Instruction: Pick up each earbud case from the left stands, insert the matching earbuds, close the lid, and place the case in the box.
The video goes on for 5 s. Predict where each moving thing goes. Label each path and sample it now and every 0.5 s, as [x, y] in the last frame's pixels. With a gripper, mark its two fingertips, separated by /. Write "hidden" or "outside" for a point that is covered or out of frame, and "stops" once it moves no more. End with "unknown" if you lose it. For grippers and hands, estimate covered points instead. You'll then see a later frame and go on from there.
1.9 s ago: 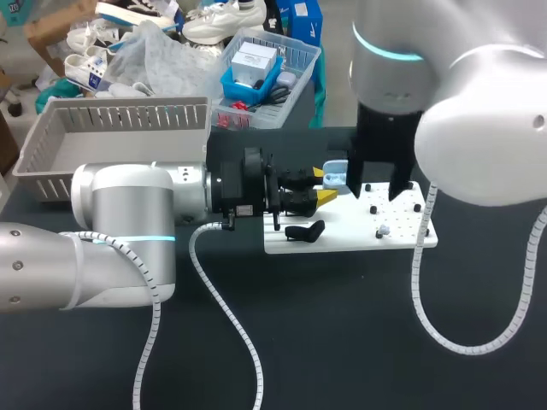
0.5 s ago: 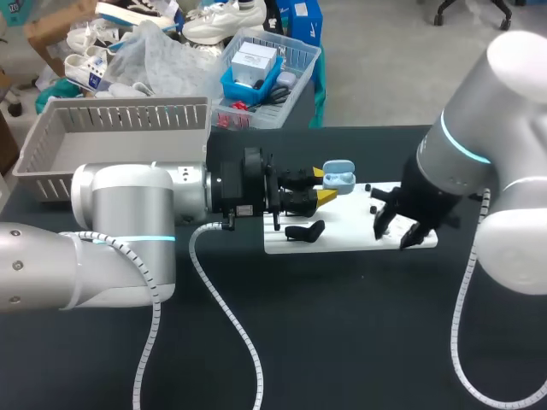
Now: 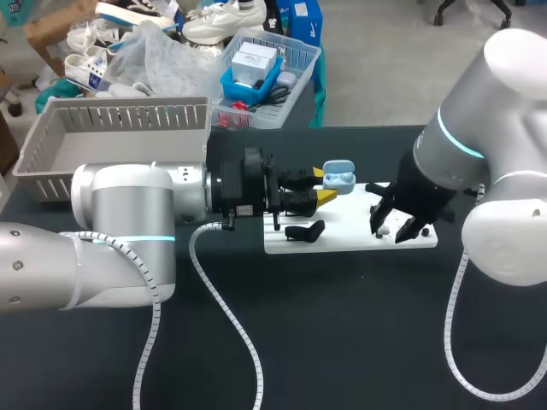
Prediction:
light blue earbud: [383, 231] [383, 231] [383, 231] [383, 231] [383, 231] [382, 229] [385, 232] [385, 240] [378, 235] [358, 200] [342, 179]
robot's right gripper: [377, 232]/[397, 240] [377, 233]/[395, 240] [380, 233]/[392, 238] [378, 233]/[390, 237] [380, 232]/[387, 235] [378, 230]/[386, 232] [382, 232]/[390, 235] [383, 241]/[391, 243] [375, 238]/[384, 238] [352, 204]/[360, 202] [333, 172]/[341, 171]

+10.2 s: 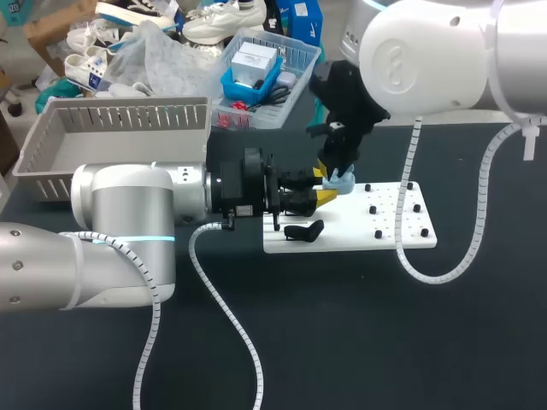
robot's right gripper: [329, 176]/[336, 174] [325, 179]/[339, 174] [324, 176]/[342, 171] [331, 158]/[350, 152] [337, 151]/[355, 146] [334, 157]/[354, 153] [339, 159]/[360, 155] [339, 160]/[360, 155] [342, 161]/[363, 157] [352, 151]/[371, 137] [345, 161]/[380, 134]

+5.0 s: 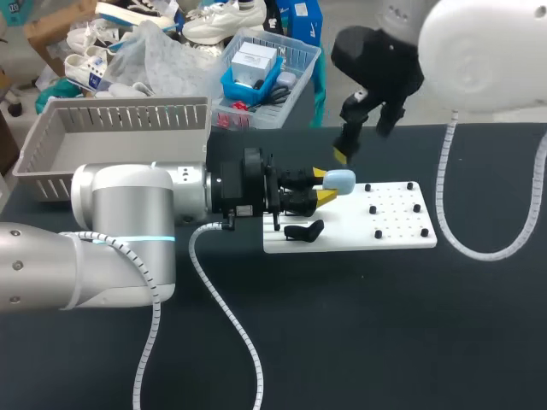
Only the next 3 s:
light blue earbud case: [339, 182] [333, 180] [309, 171] [261, 153] [211, 139] [186, 127] [168, 133]
robot's left gripper: [334, 180]/[336, 192] [334, 180]/[336, 192] [302, 172]/[305, 183] [255, 151]/[259, 162] [201, 138]/[207, 149] [180, 128]/[186, 137] [159, 131]/[165, 140]
robot's right gripper: [345, 161]/[380, 134] [358, 176]/[393, 149] [375, 181]/[408, 154] [375, 185]/[409, 159] [374, 184]/[411, 159] [369, 179]/[409, 157] [382, 179]/[421, 158]

